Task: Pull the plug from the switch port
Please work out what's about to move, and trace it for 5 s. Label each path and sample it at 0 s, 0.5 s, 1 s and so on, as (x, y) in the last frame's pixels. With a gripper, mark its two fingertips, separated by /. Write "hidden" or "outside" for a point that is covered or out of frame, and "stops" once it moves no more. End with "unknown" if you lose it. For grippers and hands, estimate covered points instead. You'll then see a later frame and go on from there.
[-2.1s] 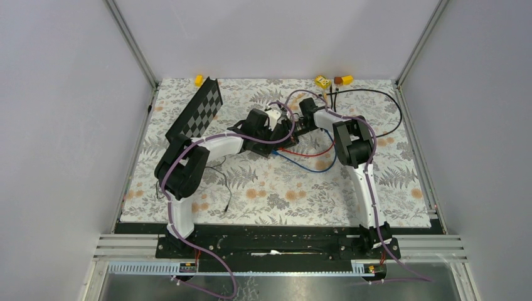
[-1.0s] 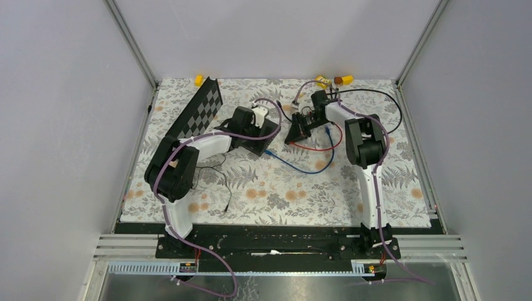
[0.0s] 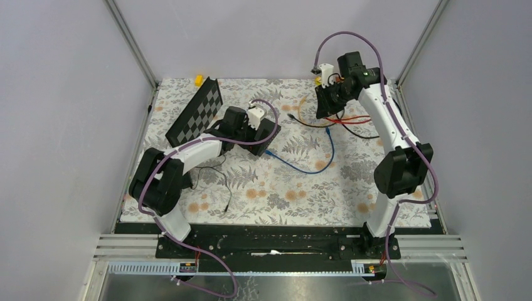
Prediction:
black network switch: (263, 136) (263, 136) (263, 136) (263, 136) (263, 136) (263, 136) (263, 136) (263, 137) (263, 138) (265, 147) (267, 151)
red ethernet cable: (346, 115) (339, 111) (332, 108) (327, 108) (325, 110) stops
blue ethernet cable: (308, 158) (308, 158) (308, 158) (308, 158) (308, 158) (308, 158) (308, 158) (309, 159) (310, 161) (315, 170) (316, 174)
robot's left gripper: (246, 135)/(263, 147) (246, 135)/(263, 147) (246, 135)/(263, 147) (246, 137)/(262, 150) (245, 139)/(262, 151) (244, 140)/(260, 153) (236, 136)/(254, 148) (240, 135)/(256, 141) (247, 140)/(261, 145) (249, 154)/(260, 160) (243, 158)/(257, 168)
robot's right gripper: (317, 117)/(319, 116) (317, 112)/(319, 111) (305, 116)/(307, 115) (292, 117)/(293, 115) (288, 123)/(291, 120) (284, 125)/(296, 117) (281, 131)/(291, 126) (284, 152)/(293, 149) (284, 165)/(290, 163) (291, 179)/(292, 178) (289, 175)/(294, 173)

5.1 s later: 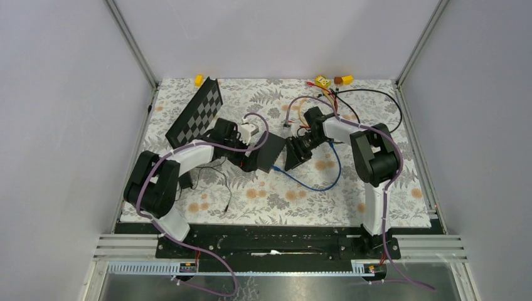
robot's left gripper: (243, 157)/(257, 168) (244, 157)/(259, 170) (247, 160)/(261, 173) (247, 160)/(262, 173) (247, 160)/(262, 173) (248, 160)/(262, 173) (248, 160)/(262, 173) (245, 157)/(260, 170) (254, 152)/(268, 169) stops
robot's right gripper: (285, 170)/(291, 168) (276, 166)/(280, 167) (273, 168)/(275, 169) stops

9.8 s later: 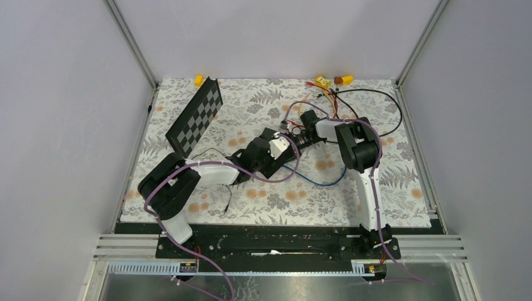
blue ethernet cable: (321, 171) (321, 171) (321, 171) (323, 170) (328, 168) (332, 168) (332, 168) (332, 164) (331, 154) (330, 141) (328, 134)
robot's left gripper: (260, 151)/(273, 165) (260, 151)/(273, 165) (259, 151)/(273, 164) (255, 150)/(270, 163) (253, 148)/(269, 162) (258, 136)/(274, 153) (253, 129)/(270, 147) (246, 125)/(264, 141) (239, 120)/(258, 135) (236, 119)/(255, 133) (234, 119)/(254, 134)
robot's right gripper: (277, 165)/(277, 165) (277, 164)/(278, 165) (278, 163)/(278, 164) (278, 164)/(278, 165) (285, 165)/(286, 165) (291, 158)/(291, 158) (295, 165)/(296, 165) (299, 154)/(300, 154) (302, 134)/(303, 133) (304, 110)/(305, 109) (303, 95)/(304, 94)

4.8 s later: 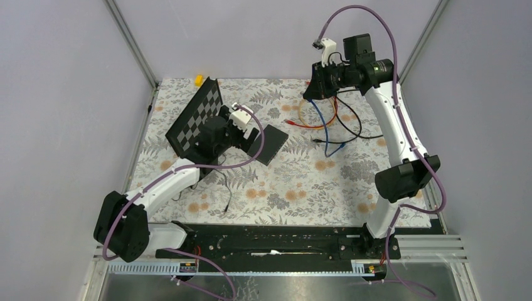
black network switch: (268, 145) (268, 145) (268, 145) (268, 145) (268, 145) (268, 145) (268, 145) (268, 145) (269, 153) (271, 162) (270, 165)
robot's left gripper: (234, 119)/(254, 134) (233, 119)/(253, 134) (231, 120)/(251, 134) (230, 121)/(251, 134) (232, 125)/(252, 138) (234, 132)/(252, 145) (241, 136)/(258, 149) (259, 127)/(275, 136) (272, 133)/(285, 138) (285, 154)/(295, 166) (257, 122)/(273, 135)
robot's right gripper: (303, 96)/(305, 96) (304, 91)/(306, 90) (306, 77)/(307, 76) (294, 93)/(296, 93) (286, 105)/(291, 104) (286, 106)/(300, 102) (302, 118)/(317, 110) (318, 150)/(335, 139) (322, 160)/(339, 147) (327, 156)/(346, 145) (328, 145)/(347, 136)

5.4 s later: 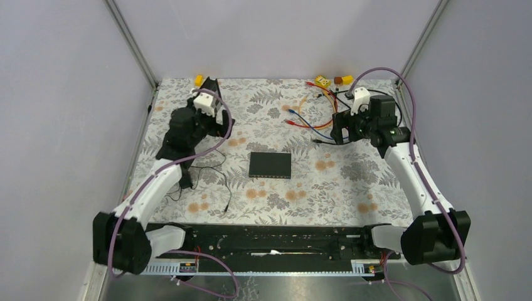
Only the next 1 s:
robot's left gripper: (213, 111)/(235, 119) (200, 117)/(224, 124) (189, 125)/(215, 132)
robot's right gripper: (331, 134)/(353, 126) (335, 133)/(358, 124) (339, 140)/(363, 131)

